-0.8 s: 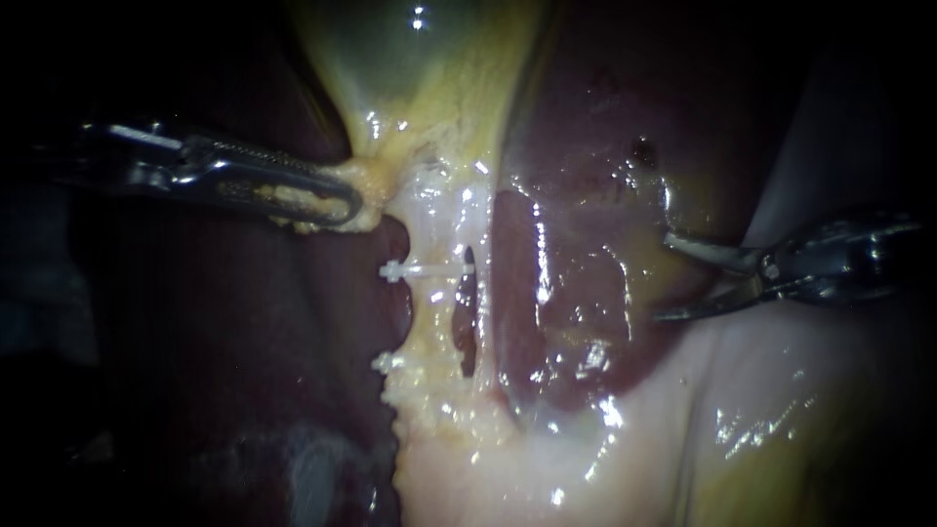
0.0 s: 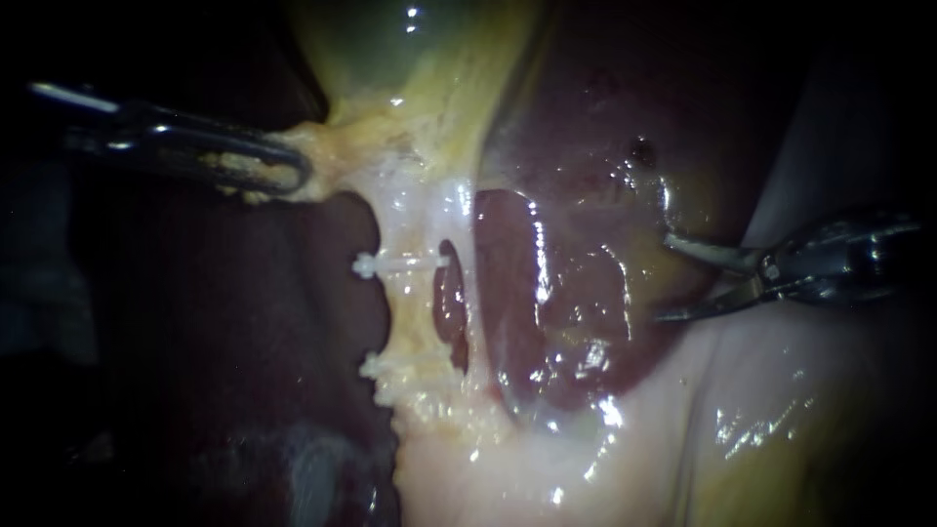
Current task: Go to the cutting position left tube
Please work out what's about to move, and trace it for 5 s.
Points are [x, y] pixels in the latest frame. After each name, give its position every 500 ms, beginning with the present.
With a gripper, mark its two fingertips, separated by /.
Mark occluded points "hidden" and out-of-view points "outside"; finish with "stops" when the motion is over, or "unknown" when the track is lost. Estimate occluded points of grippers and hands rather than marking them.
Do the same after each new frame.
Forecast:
clipped pale tissue tube: [413, 293] [400, 285] [400, 285] [401, 287] [402, 287] [402, 288] [401, 288] [398, 288] [393, 289] [382, 291] [376, 296]
thin whitish tissue tube: [471, 290] [461, 285] [461, 285] [463, 287] [463, 287] [464, 288] [463, 288] [461, 288] [458, 289] [452, 291] [452, 297]
left gripper: [310, 174]/[307, 160] [291, 155]/[287, 143] [293, 157]/[288, 145] [296, 161]/[291, 149] stops
right gripper: [666, 242]/[651, 318] [653, 243]/[638, 324] [542, 266]/[529, 351] [458, 275]/[449, 360] [446, 277]/[438, 355] [433, 279]/[426, 350] [409, 280]/[401, 346] [367, 280]/[358, 344] [329, 281]/[319, 343] [305, 290]/[302, 354] [288, 315]/[309, 384]

